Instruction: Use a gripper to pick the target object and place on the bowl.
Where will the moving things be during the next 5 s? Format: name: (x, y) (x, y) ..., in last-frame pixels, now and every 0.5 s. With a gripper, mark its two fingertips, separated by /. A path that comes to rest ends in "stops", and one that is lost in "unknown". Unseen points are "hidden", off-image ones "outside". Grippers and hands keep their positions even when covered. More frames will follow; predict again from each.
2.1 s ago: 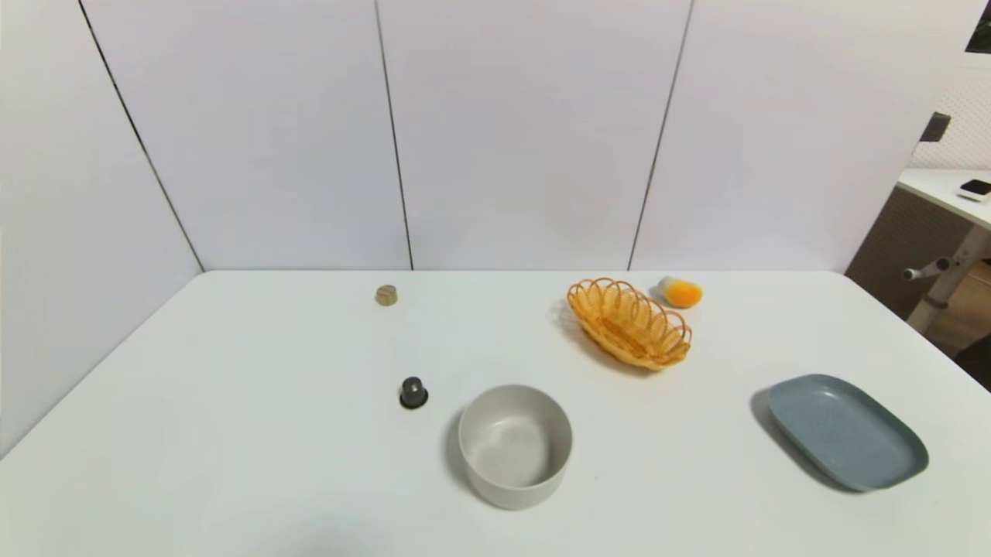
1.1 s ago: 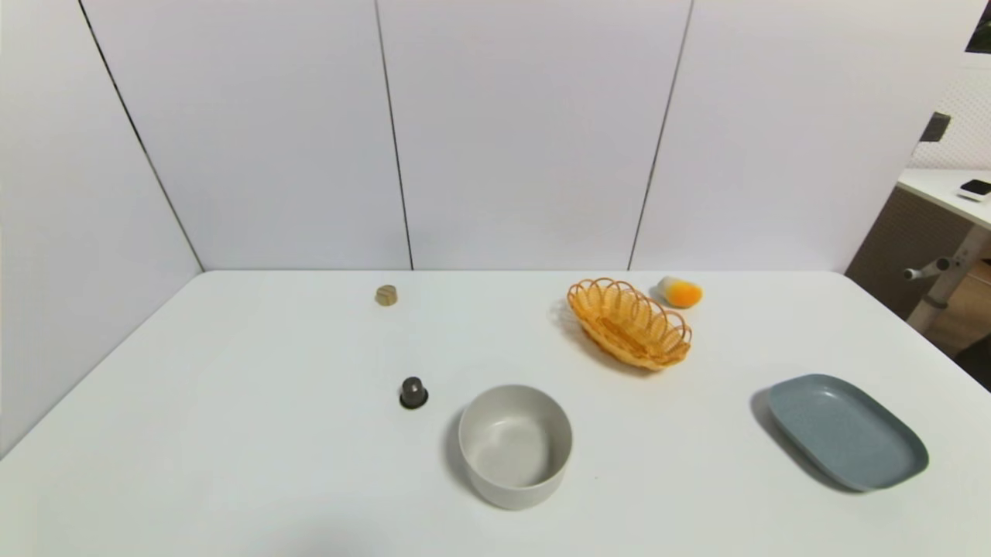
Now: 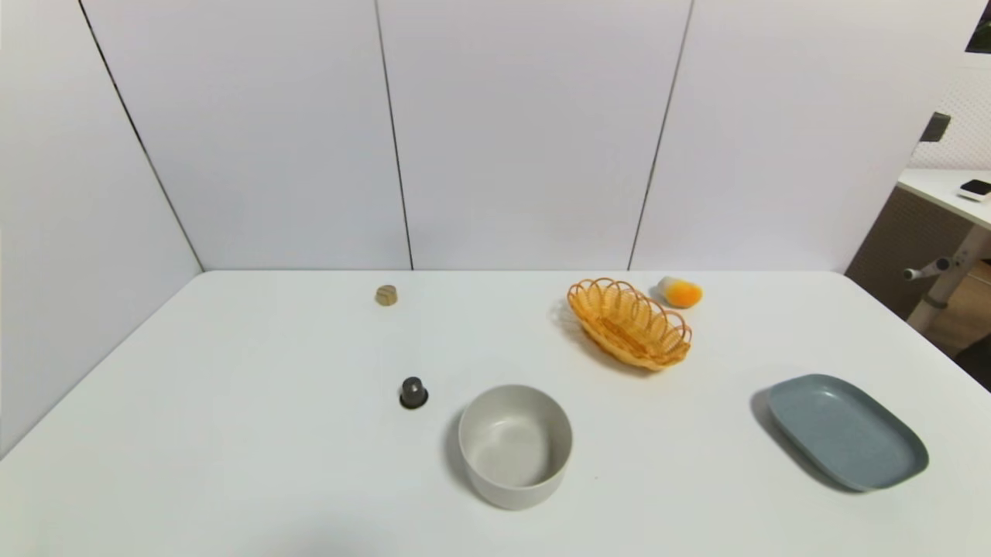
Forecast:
robot's left gripper: outside outside/(4, 351) (30, 57)/(134, 49) (219, 119)/(291, 121) (275, 214)/(335, 222) (325, 241)/(376, 250) (358, 263)/(405, 272) (354, 273)/(403, 284) (360, 280)/(409, 292) (363, 283)/(412, 296) (374, 288)/(401, 295)

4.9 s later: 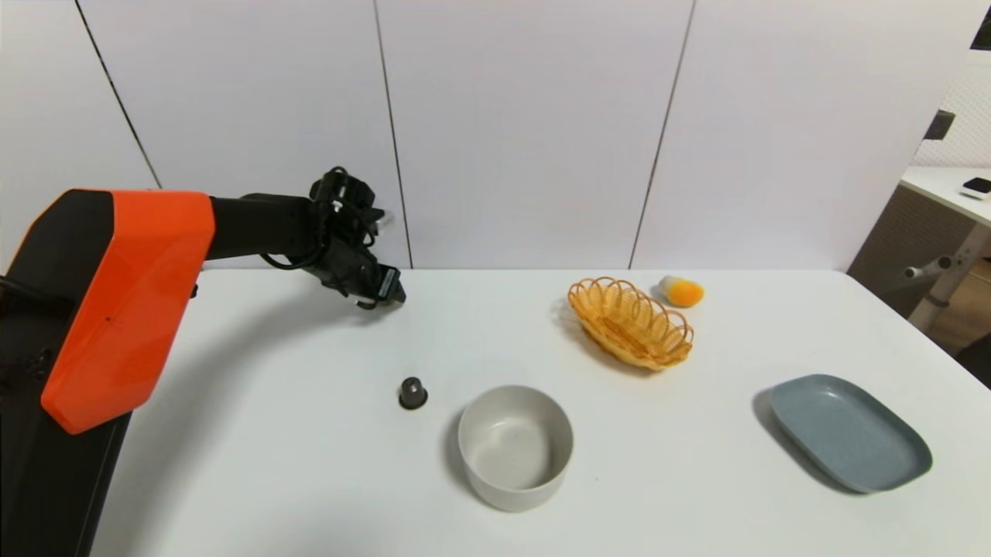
small tan round macaron: (386, 294) (386, 293) (383, 258) (401, 197) (479, 261) (506, 371) (516, 428) (517, 446) (519, 460) stops
robot's left gripper: (370, 286)/(405, 295) (381, 290)/(394, 293) (374, 260)/(388, 263) (385, 176)/(403, 180) (464, 250)/(483, 260) (492, 375)/(511, 389) (505, 423)/(524, 440) (503, 419)/(541, 454) (474, 322)/(533, 362) (236, 197)/(316, 224) outside/(104, 303)

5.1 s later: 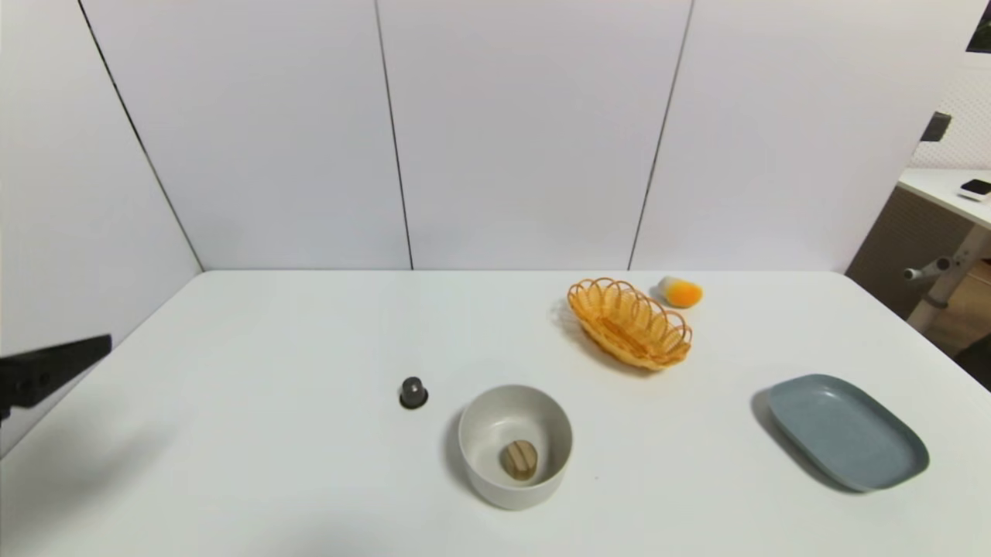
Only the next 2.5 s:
robot's left gripper: outside/(94, 333) (4, 529)/outside (13, 549)/outside outside stops

